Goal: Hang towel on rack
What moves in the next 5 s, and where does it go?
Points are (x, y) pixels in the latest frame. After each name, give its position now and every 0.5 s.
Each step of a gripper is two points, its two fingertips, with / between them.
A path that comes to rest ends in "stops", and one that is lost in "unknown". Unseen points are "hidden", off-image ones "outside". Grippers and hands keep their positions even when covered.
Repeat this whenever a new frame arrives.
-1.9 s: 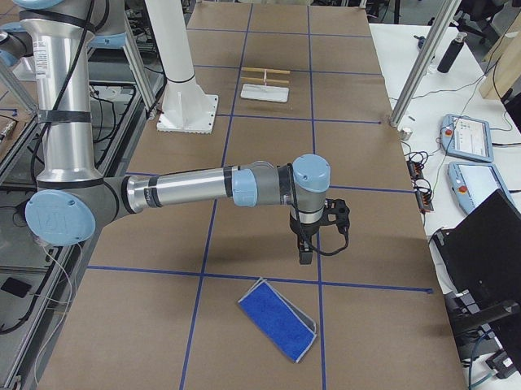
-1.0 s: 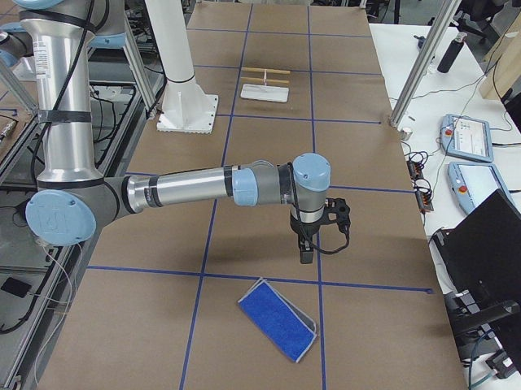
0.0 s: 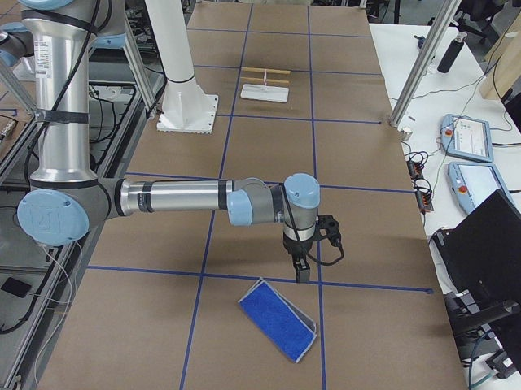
blue towel: (278, 320) (278, 320) (278, 320) (278, 320) (278, 320) (278, 320) (278, 320) (278, 320) (278, 320) (280, 320) (288, 315)
robot's right gripper: (292, 253)/(300, 279) (307, 285)/(323, 311) (310, 304)/(329, 329) (308, 312)/(327, 337) (304, 316)/(322, 341) (305, 316)/(322, 340) (307, 314)/(324, 338) (305, 317)/(319, 341) (303, 320)/(315, 342) (309, 326)/(313, 333) (313, 325)/(314, 326)

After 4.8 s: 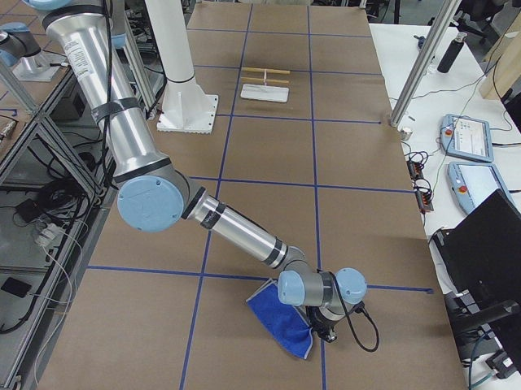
blue towel: (282, 319) (296, 310) (310, 301) (321, 280) (323, 225) (325, 169) (322, 123) (305, 100) (294, 84) stops
robot's left gripper: outside outside outside outside/(302, 1) (312, 3)/(305, 8) (318, 17)/(314, 21) (317, 37)/(318, 39) (313, 50)/(323, 51) (304, 63)/(319, 65) (297, 71)/(312, 73) (292, 77)/(305, 78)
robot's right gripper: (311, 328)/(312, 330) (316, 321)/(317, 323) (336, 302)/(337, 304) (359, 261)/(361, 263) (360, 201)/(361, 202) (344, 139)/(345, 139) (326, 96)/(327, 97) (307, 72)/(307, 73) (297, 65)/(298, 66) (294, 59)/(295, 60) (294, 58)/(294, 59)

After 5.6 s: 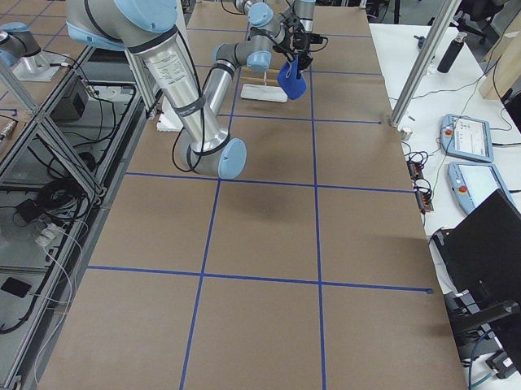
blue towel: (291, 80) (293, 78) (295, 76) (297, 74) (287, 71) (278, 67) (268, 64) (270, 66) (271, 67) (273, 69) (275, 72)
robot's left gripper: (297, 80)/(298, 80) (300, 79)/(300, 79) (308, 71)/(309, 71) (293, 63)/(293, 63) (278, 60)/(278, 60) (267, 61)/(267, 61) (267, 62)/(267, 62) (265, 65)/(265, 65) (275, 67)/(275, 67) (284, 67)/(283, 68) (296, 58)/(294, 59)
robot's right gripper: (292, 59)/(293, 60) (285, 58)/(289, 67) (282, 63)/(288, 79) (299, 93)/(304, 108) (318, 119)/(325, 133) (334, 142)/(345, 156) (342, 155)/(355, 170) stops

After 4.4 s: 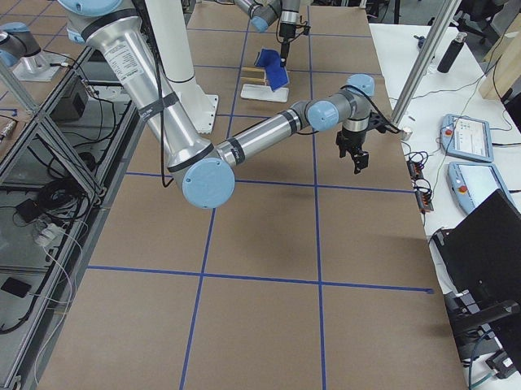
robot's left gripper: (282, 68)/(281, 68) (291, 61)/(290, 62) (305, 50)/(305, 51) (317, 38)/(318, 40) (324, 17)/(321, 25) outside/(315, 7) outside/(302, 0) outside stops
robot's right gripper: (342, 158)/(356, 173) (342, 158)/(356, 173) (347, 162)/(359, 179) (351, 197)/(361, 220) (329, 244)/(340, 270) (316, 256)/(326, 283) stops

